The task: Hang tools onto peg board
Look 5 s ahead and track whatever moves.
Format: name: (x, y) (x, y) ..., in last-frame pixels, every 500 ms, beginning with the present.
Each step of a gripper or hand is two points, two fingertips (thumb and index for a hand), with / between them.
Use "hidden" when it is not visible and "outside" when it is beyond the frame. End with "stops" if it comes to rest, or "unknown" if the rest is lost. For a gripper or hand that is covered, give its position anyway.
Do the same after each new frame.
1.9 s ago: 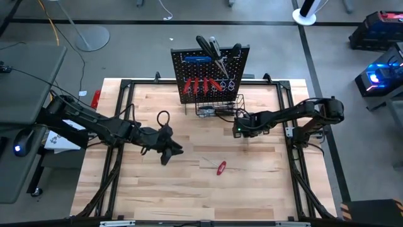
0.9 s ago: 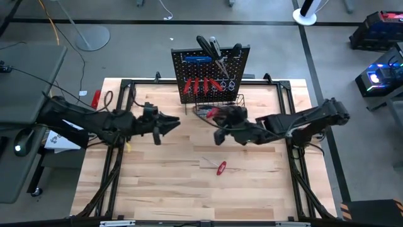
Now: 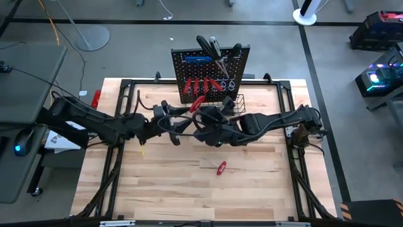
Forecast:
red T-handle hex key: (196, 107) (194, 106) (191, 106) (190, 109) (190, 109) (190, 109) (194, 114) (198, 119) (202, 123) (204, 124) (205, 124)
robot's left gripper: (190, 108)/(194, 118) (190, 104)/(193, 112) (191, 102)/(195, 110) (195, 106)/(198, 114) (192, 104)/(194, 109) (193, 106)/(194, 109) (192, 114)/(193, 115) (196, 123)/(196, 125) (202, 123)/(202, 125) stops
robot's right gripper: (202, 108)/(202, 108) (199, 106)/(199, 106) (198, 105)/(198, 105) (195, 111)/(195, 111) (196, 111)/(196, 111) (196, 110)/(196, 110) (201, 116)/(203, 111) (204, 132)/(205, 122) (202, 129)/(204, 119) (203, 128)/(204, 122) (204, 125)/(204, 123)

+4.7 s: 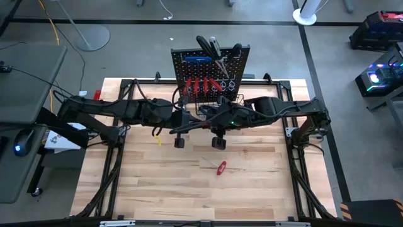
red T-handle hex key: (204, 124) (206, 124) (223, 102) (234, 85) (228, 77) (224, 82) (223, 84) stops
robot's left gripper: (203, 123)/(203, 126) (198, 122)/(198, 131) (184, 121)/(186, 131) (183, 118)/(185, 126) (183, 118)/(185, 126) (183, 118)/(185, 126) (183, 118)/(185, 126) (183, 118)/(185, 126) (180, 135)/(182, 143) (187, 151)/(187, 160) (184, 154)/(185, 163)
robot's right gripper: (204, 125)/(204, 124) (207, 125)/(207, 124) (241, 98)/(243, 97) (234, 88)/(235, 88) (230, 79)/(232, 78) (226, 84)/(227, 83) (226, 85)/(228, 84) (223, 88)/(231, 85) (231, 134)/(236, 128) (223, 173)/(224, 164) (217, 171)/(218, 163)

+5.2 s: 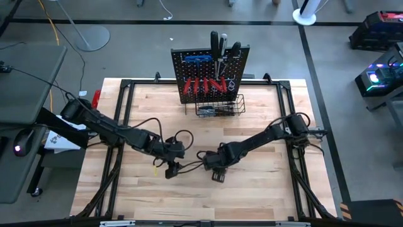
red T-handle hex key: hidden hidden hidden hidden (199, 138) (199, 136) (197, 133) (198, 130) (200, 128) (202, 126) (204, 127)
robot's left gripper: (183, 158)/(184, 167) (184, 149)/(184, 158) (193, 139)/(193, 148) (180, 123)/(182, 132) (189, 112)/(187, 121) (198, 120)/(192, 126) (201, 119)/(198, 123) (200, 117)/(200, 117) (200, 113)/(200, 113) (209, 114)/(209, 114) (210, 116)/(210, 116)
robot's right gripper: (219, 169)/(220, 163) (226, 158)/(226, 158) (215, 136)/(215, 136) (215, 152)/(215, 152) (197, 131)/(197, 131) (196, 132)/(196, 132) (195, 130)/(195, 130) (195, 127)/(195, 127) (215, 125)/(215, 118) (211, 120)/(212, 114) (203, 126)/(203, 120)

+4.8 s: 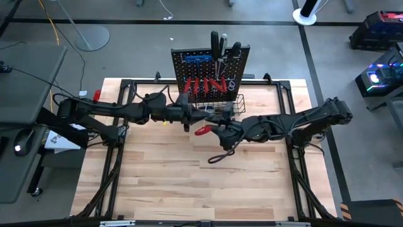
red T-handle hex key: (203, 127) (204, 128) (208, 120) (222, 100) (235, 80) (235, 77) (234, 78) (234, 79) (233, 81) (232, 84) (232, 84)
robot's left gripper: (209, 115)/(209, 115) (210, 117)/(210, 117) (209, 111)/(209, 111) (187, 103)/(188, 103) (188, 122)/(189, 123) (182, 115)/(183, 116) (182, 116)/(183, 116) (183, 116)/(183, 117) (182, 116)/(183, 117) (182, 116)/(183, 117) (176, 110)/(176, 110)
robot's right gripper: (206, 125)/(206, 118) (201, 123)/(201, 119) (206, 114)/(206, 114) (239, 98)/(239, 98) (237, 82)/(238, 82) (231, 78)/(231, 78) (233, 79)/(234, 79) (234, 79)/(234, 79) (229, 81)/(229, 81) (230, 84)/(234, 81) (237, 89)/(242, 85)

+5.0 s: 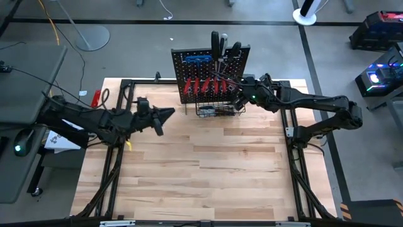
robot's left gripper: (176, 110)/(176, 110) (164, 106)/(165, 107) (171, 117)/(171, 117) (169, 120)/(169, 120) (168, 119)/(168, 119) (168, 119)/(168, 119) (168, 119)/(168, 119) (168, 119)/(168, 119) (169, 120)/(169, 120) (167, 121)/(167, 121) (159, 126)/(159, 126)
robot's right gripper: (237, 89)/(242, 85) (249, 98)/(254, 93) (240, 128)/(240, 128) (234, 127)/(234, 127) (238, 127)/(238, 127) (243, 124)/(243, 124) (246, 139)/(246, 139) (252, 127)/(252, 127) stops

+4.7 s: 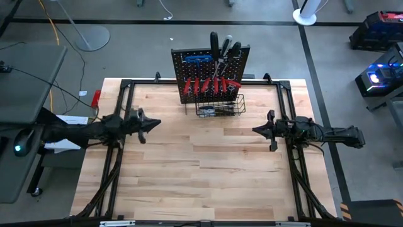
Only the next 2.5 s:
human hand: outside outside outside (8, 156)/(25, 140) (6, 152)/(21, 136) (4, 148)/(18, 132)

